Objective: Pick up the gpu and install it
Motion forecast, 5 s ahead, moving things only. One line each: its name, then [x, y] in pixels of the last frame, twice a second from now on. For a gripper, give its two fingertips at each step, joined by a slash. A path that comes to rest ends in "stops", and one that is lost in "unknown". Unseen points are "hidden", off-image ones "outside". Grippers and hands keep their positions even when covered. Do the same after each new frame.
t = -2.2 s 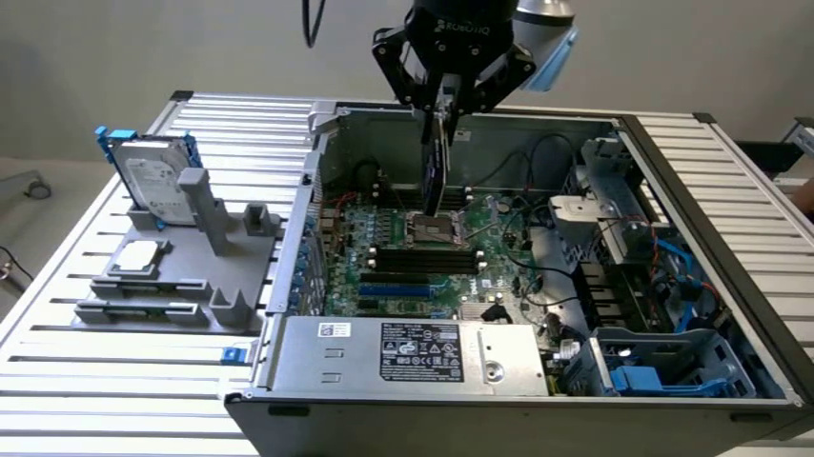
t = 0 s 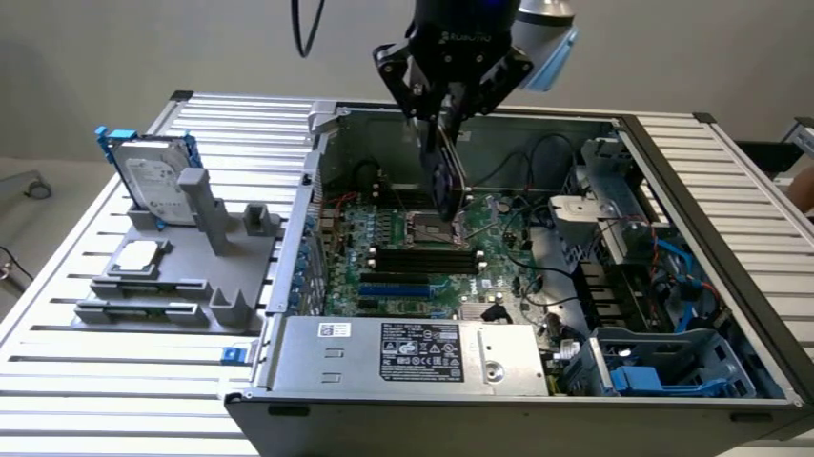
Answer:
graphics card: [441, 165] [441, 166] [440, 168] [440, 169] [440, 171] [439, 172] [439, 174] [439, 175] stops
gripper: [442, 143]/[426, 144] [441, 146]/[426, 148] [439, 148]/[425, 152] [438, 151]/[424, 155] [438, 155]/[425, 160] [439, 158]/[427, 164] [441, 160]/[430, 167] [444, 162]/[434, 169] [446, 163]/[438, 171] [447, 165]/[440, 174] [446, 169]/[441, 179]

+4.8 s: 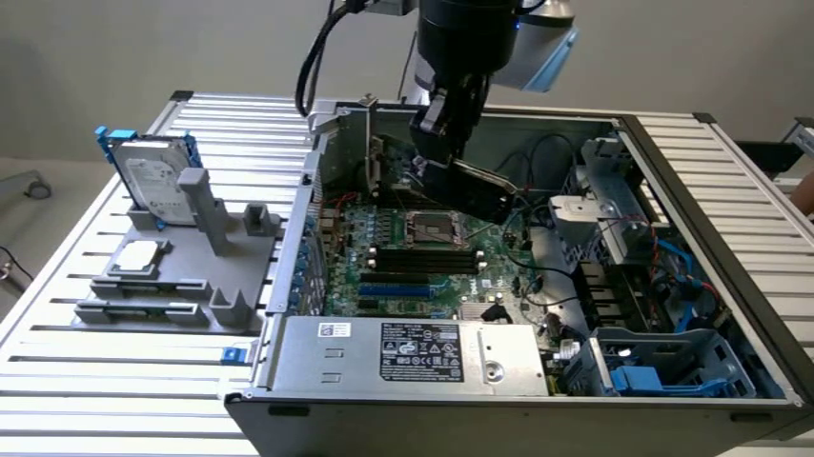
graphics card: [440, 180] [440, 183] [440, 187] [439, 190] [438, 194] [436, 197] [432, 200] [424, 203] [419, 209] [416, 216] [414, 223]
gripper: [447, 167]/[441, 177] [446, 172]/[441, 181] [444, 175]/[441, 185] [443, 179]/[441, 189] [442, 182]/[441, 193] [440, 186]/[441, 197] [434, 188]/[435, 199] [426, 191]/[427, 201] [420, 197]/[421, 208] [419, 205]/[420, 216] [417, 213]/[418, 224]

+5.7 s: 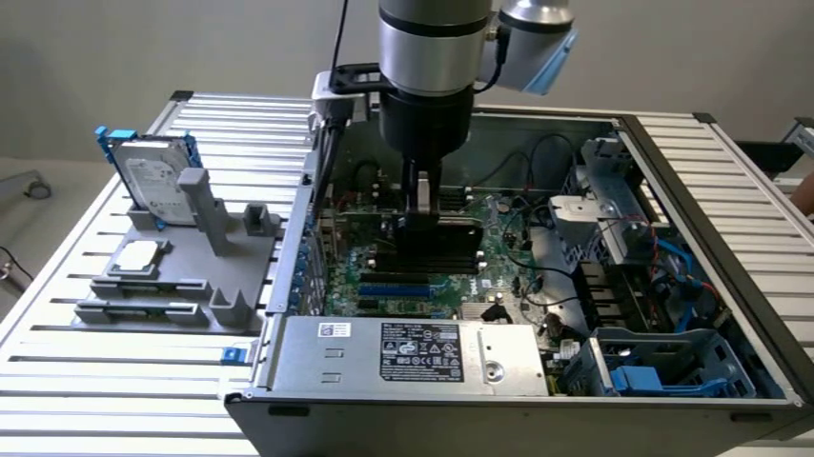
graphics card: [410, 234] [407, 238] [405, 242] [403, 245] [403, 246] [402, 248] [400, 249] [398, 250] [397, 251] stops
gripper: [414, 223]/[415, 234] [412, 228]/[413, 239] [410, 231]/[411, 242] [409, 233]/[410, 244] [408, 234]/[409, 246] [408, 236]/[408, 248] [406, 237]/[407, 248] [405, 238]/[405, 250] [404, 240]/[404, 251] stops

